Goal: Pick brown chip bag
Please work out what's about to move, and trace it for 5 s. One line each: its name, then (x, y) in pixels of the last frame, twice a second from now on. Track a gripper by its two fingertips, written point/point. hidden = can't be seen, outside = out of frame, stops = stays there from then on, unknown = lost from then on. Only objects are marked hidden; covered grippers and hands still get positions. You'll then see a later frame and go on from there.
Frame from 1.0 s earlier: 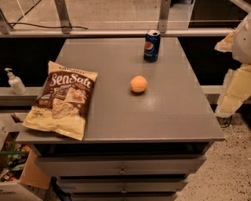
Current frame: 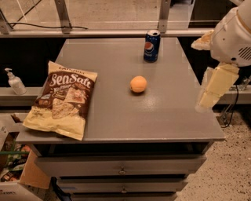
brown chip bag: (63, 100) (63, 100) (63, 100) (63, 100) (63, 100) (63, 100) (63, 100) (63, 100) (61, 99) (60, 94) (58, 89)
robot gripper: (192, 46)/(200, 110) (162, 48)/(174, 110) (131, 53)/(147, 114) (129, 53)/(146, 114) (108, 60)/(128, 118) (84, 68)/(108, 122) (68, 72)/(97, 124) (52, 77)/(85, 126) (47, 84)/(75, 122) (50, 88)/(66, 112) (52, 93)/(58, 102)

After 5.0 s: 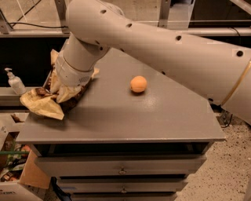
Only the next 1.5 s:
brown chip bag: (58, 89) (54, 90) (48, 83) (44, 77)
robot gripper: (52, 93)/(58, 102) (45, 91)/(50, 99) (38, 79)/(43, 86) (34, 68)/(37, 73)

